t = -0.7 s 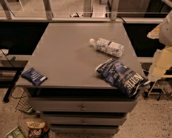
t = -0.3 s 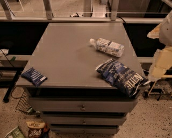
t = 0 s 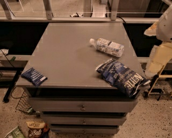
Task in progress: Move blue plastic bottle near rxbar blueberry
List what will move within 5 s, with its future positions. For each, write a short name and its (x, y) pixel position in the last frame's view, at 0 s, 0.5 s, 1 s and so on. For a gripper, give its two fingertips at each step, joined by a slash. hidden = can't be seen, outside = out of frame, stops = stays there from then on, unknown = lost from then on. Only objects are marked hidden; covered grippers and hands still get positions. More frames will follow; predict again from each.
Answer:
clear plastic water bottle: (108, 47) (108, 47) (108, 47) (108, 47) (108, 47) (108, 47) (107, 48) (106, 47) (104, 45) (95, 40) (89, 40)
robot gripper: (148, 75)/(144, 33) (131, 64)/(133, 30) (118, 59)/(124, 30) (109, 56)/(117, 31) (103, 56)/(111, 34) (103, 56)/(110, 37) (103, 56)/(109, 41) (102, 55)/(108, 42) (102, 52)/(106, 40) (94, 49)/(97, 36) (90, 49)/(92, 36)

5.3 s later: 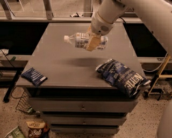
clear plastic water bottle: (87, 41) (70, 50) (59, 56) (52, 61) (49, 63) (47, 64) (45, 64) (45, 65) stops
robot gripper: (88, 50)/(89, 37) (74, 59)/(72, 44) (64, 65)/(61, 51) (57, 70)/(54, 55) (54, 71)/(51, 56) (51, 72)/(48, 58) (50, 72)/(47, 58) (50, 74)/(45, 57) (53, 78)/(41, 55) (56, 78)/(42, 53) (62, 75)/(48, 50)

